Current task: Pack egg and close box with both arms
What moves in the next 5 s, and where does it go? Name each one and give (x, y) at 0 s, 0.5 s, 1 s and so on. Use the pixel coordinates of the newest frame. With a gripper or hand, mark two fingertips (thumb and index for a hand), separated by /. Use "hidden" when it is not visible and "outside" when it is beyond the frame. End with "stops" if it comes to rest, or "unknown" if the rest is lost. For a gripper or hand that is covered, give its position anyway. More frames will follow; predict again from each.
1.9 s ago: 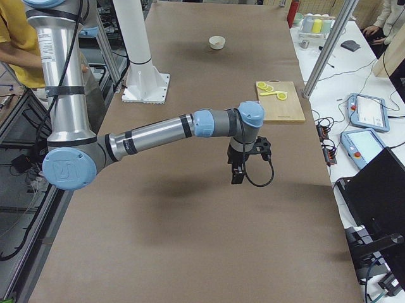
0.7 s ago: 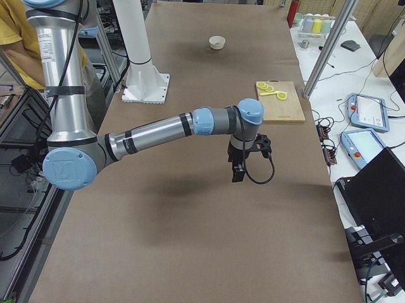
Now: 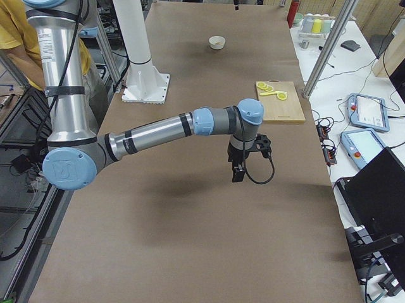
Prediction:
robot's left gripper: (237, 8)/(236, 13) (236, 17)/(236, 23) (230, 25)/(228, 31) (222, 33)/(221, 39) (218, 37)/(217, 43) (217, 40)/(216, 45) stops

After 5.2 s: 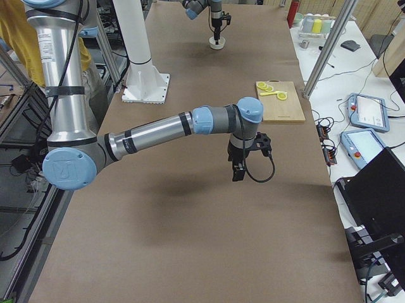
brown egg: (218, 44) (218, 44) (218, 44) (218, 44) (218, 44) (219, 44) (219, 44) (219, 43) (220, 41) (226, 42) (236, 44)
hand on the left: outside outside outside outside (55, 123)/(56, 130) (50, 131)/(50, 139) (46, 140)/(43, 149) (42, 148)/(38, 157) outside outside outside
hand on the right: outside outside outside outside outside outside outside (33, 48)/(25, 52) outside outside (37, 38)/(34, 49)
robot's left gripper: (219, 42)/(217, 47) (217, 43)/(216, 48) (217, 43)/(215, 48) (217, 44)/(216, 49) (218, 45)/(216, 49) (219, 46)/(217, 50) (219, 47)/(218, 51) (219, 48)/(218, 51) (218, 46)/(217, 48) (225, 43)/(224, 45) (236, 47)/(235, 50)

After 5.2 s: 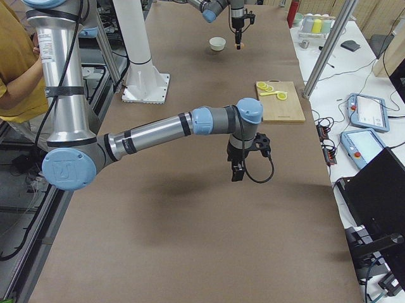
brown egg: (241, 45) (246, 57) (250, 69) (252, 78) (250, 83) (249, 88) (248, 91) (248, 94) (249, 95) stops
robot's left gripper: (241, 51)/(240, 53) (246, 63)/(244, 66) (250, 75)/(248, 78) (252, 81)/(249, 85) (249, 88)/(245, 92) (250, 90)/(245, 94) (250, 94)/(245, 98) (247, 99)/(241, 103) (248, 100)/(243, 104) (253, 98)/(247, 103) (255, 97)/(249, 102)

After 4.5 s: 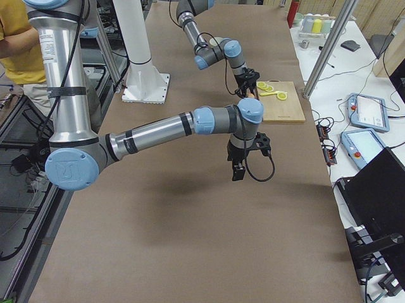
robot's left gripper: (253, 98)/(247, 103) (255, 97)/(249, 102) (255, 97)/(250, 102) (256, 96)/(249, 102) (256, 94)/(247, 102) (258, 78)/(248, 87) (251, 50)/(242, 57) (244, 26)/(238, 32) (240, 13)/(237, 19) (239, 6)/(237, 11) (237, 3)/(236, 8)
robot's right gripper: (230, 162)/(235, 180) (230, 162)/(235, 180) (230, 162)/(235, 180) (230, 162)/(235, 180) (230, 162)/(235, 181) (230, 162)/(235, 180) (231, 161)/(236, 179) (231, 159)/(236, 177) (231, 158)/(236, 176) (231, 157)/(236, 175) (231, 154)/(237, 172)

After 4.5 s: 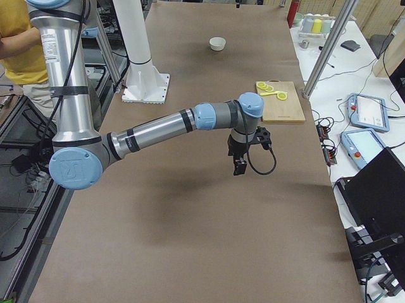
robot's right gripper: (231, 157)/(236, 175) (231, 154)/(237, 172) (231, 153)/(237, 171) (231, 153)/(237, 170) (231, 153)/(236, 170) (231, 153)/(236, 171) (235, 147)/(241, 164) (247, 136)/(251, 145) (257, 135)/(257, 135) (260, 121)/(260, 121) (258, 116)/(258, 116)

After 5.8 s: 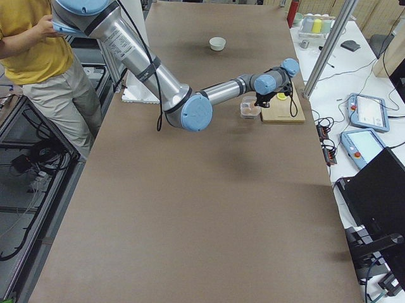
robot's right gripper: (256, 107)/(256, 107) (258, 101)/(258, 101) (266, 105)/(267, 108) (272, 116)/(275, 130) (269, 131)/(272, 148) (261, 150)/(264, 168) (250, 170)/(254, 190) (241, 169)/(244, 189) (237, 162)/(239, 182) (236, 162)/(238, 181) (230, 162)/(232, 182)

